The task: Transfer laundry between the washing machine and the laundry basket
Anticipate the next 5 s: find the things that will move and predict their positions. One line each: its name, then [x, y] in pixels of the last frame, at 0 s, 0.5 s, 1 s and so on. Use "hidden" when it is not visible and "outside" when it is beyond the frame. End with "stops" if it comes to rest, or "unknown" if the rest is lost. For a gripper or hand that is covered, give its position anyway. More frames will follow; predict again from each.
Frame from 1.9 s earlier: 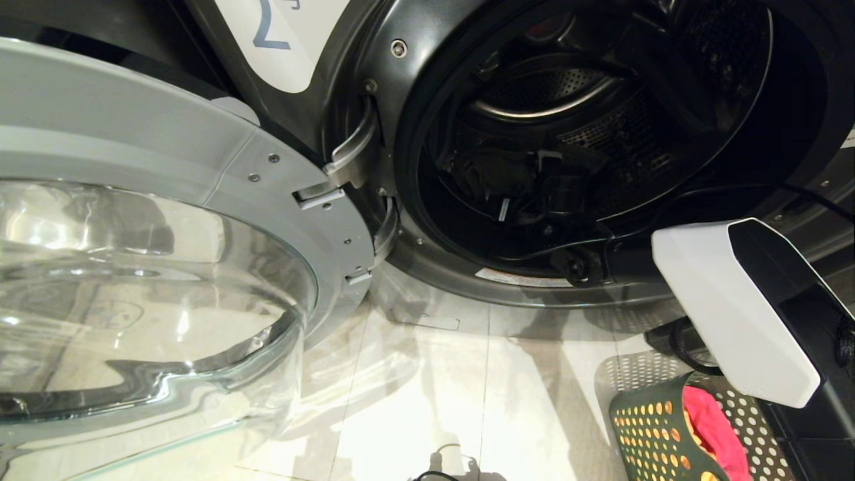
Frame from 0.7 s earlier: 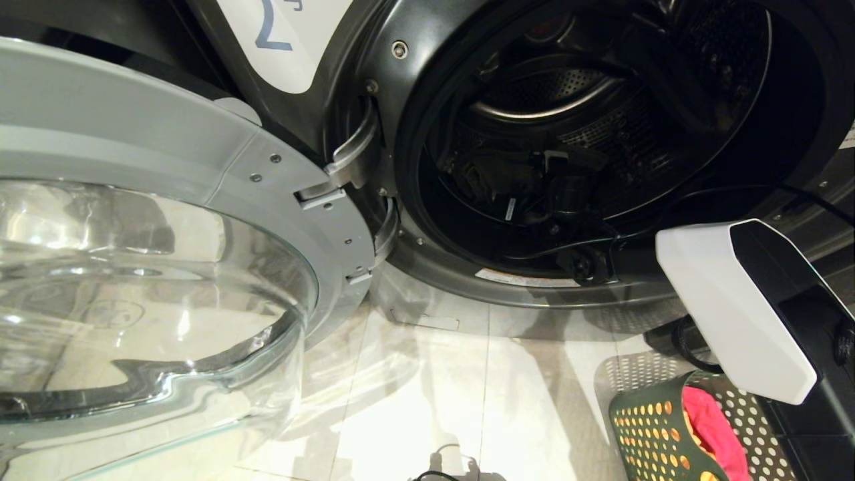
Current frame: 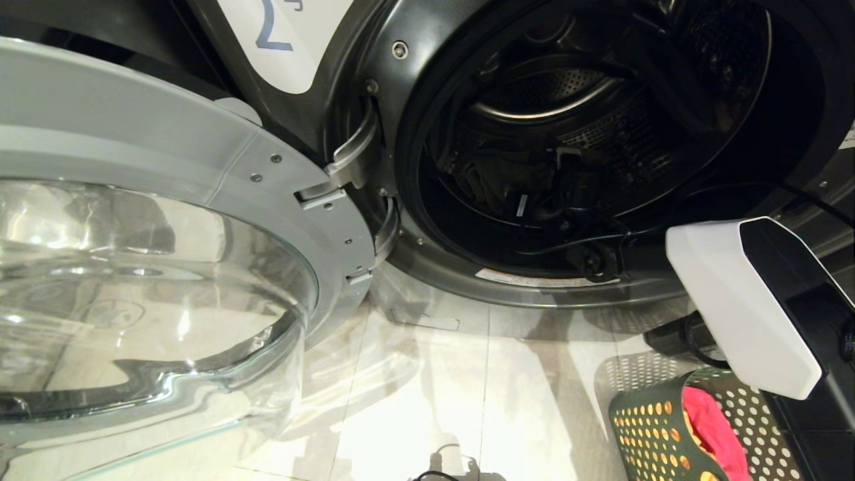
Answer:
robot's right gripper: [543, 194] [552, 195] [568, 196] [572, 195] [582, 175] [570, 155] [581, 159] [607, 165] [607, 175] [588, 191] [575, 186]

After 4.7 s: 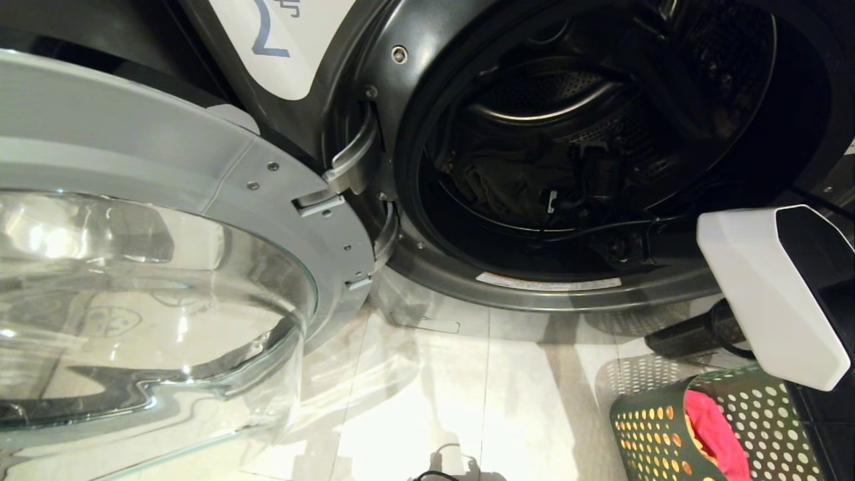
robot's right gripper: [581, 189] [569, 182] [560, 180] [557, 181] [560, 178] [578, 158] [581, 161] [570, 185] [566, 196] [571, 179] [573, 174]

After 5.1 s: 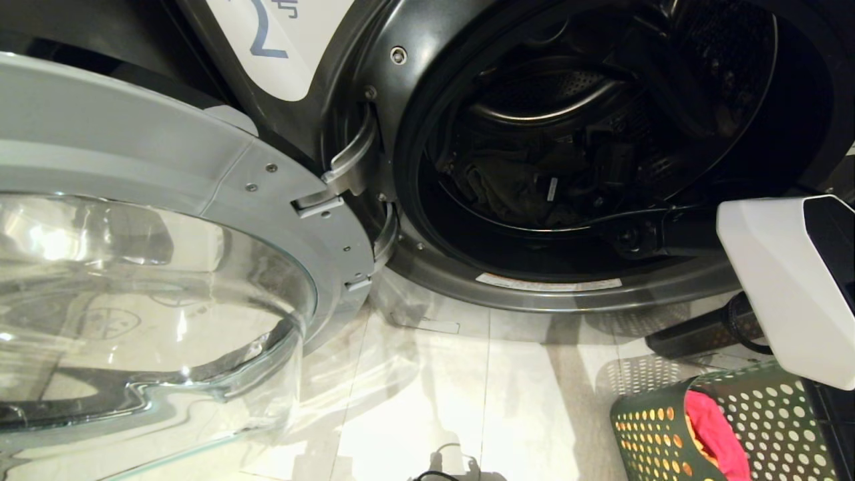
robot's right gripper: [573, 173] [573, 171] [568, 167] [564, 171] [556, 162] [560, 162] [561, 161] [571, 165] [562, 183] [551, 204] [550, 208]

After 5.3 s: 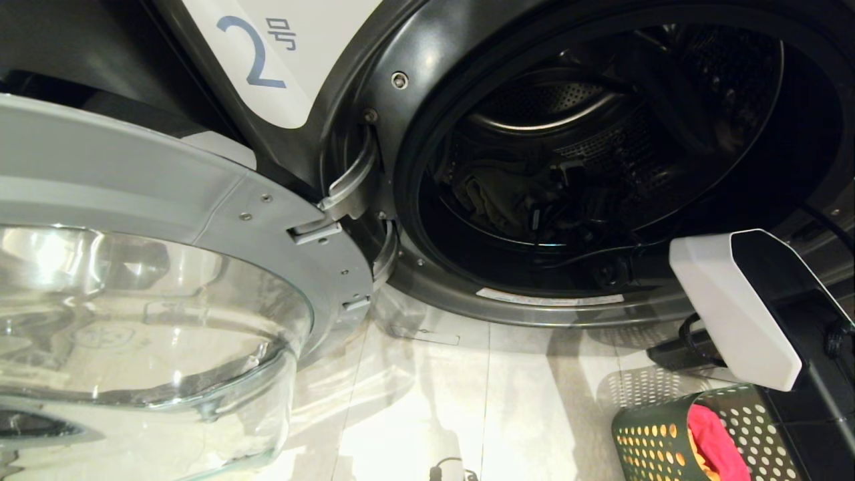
robot's right gripper: [550, 210] [555, 205] [559, 200] [549, 181] [529, 173] [526, 181] [528, 190] [512, 201] [513, 206] [524, 209] [530, 208]

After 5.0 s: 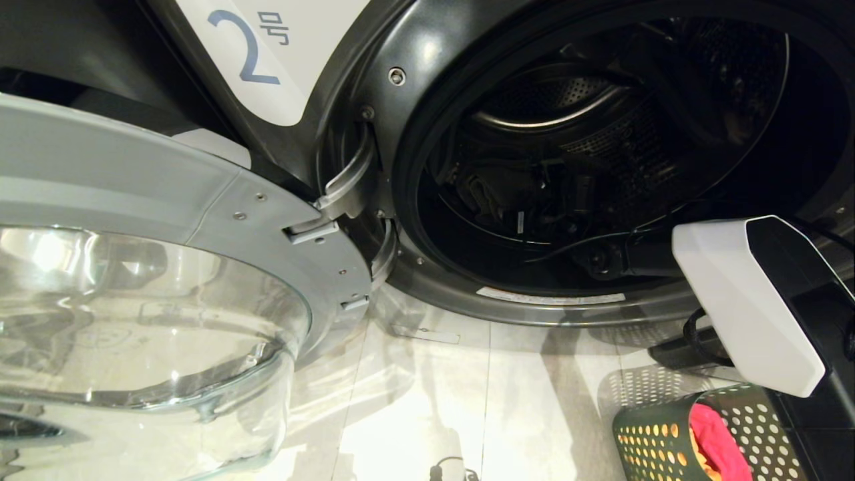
robot's right gripper: [530, 208] [523, 193] [519, 195] [519, 203] [520, 206] [523, 199] [523, 202] [525, 204] [542, 199] [553, 190] [552, 185]

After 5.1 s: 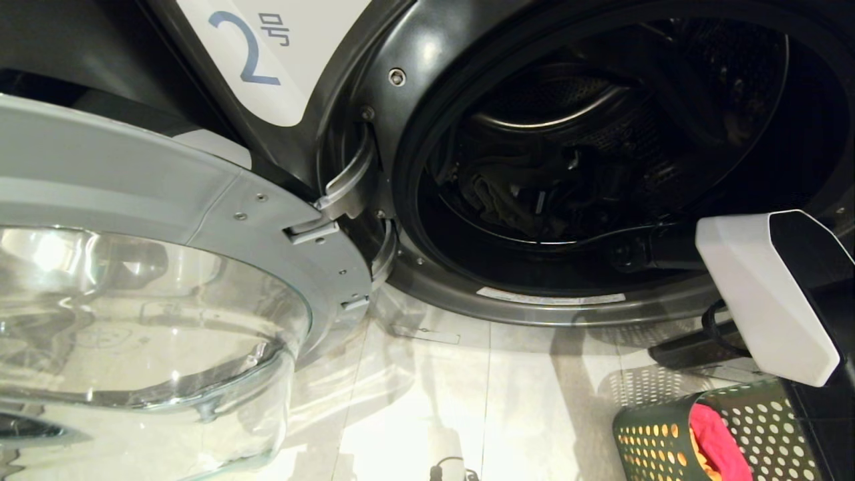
robot's right gripper: [546, 182] [531, 157] [545, 120] [553, 125] [593, 121] [580, 177] [533, 221] [559, 247] [583, 287] [599, 292] [599, 298]

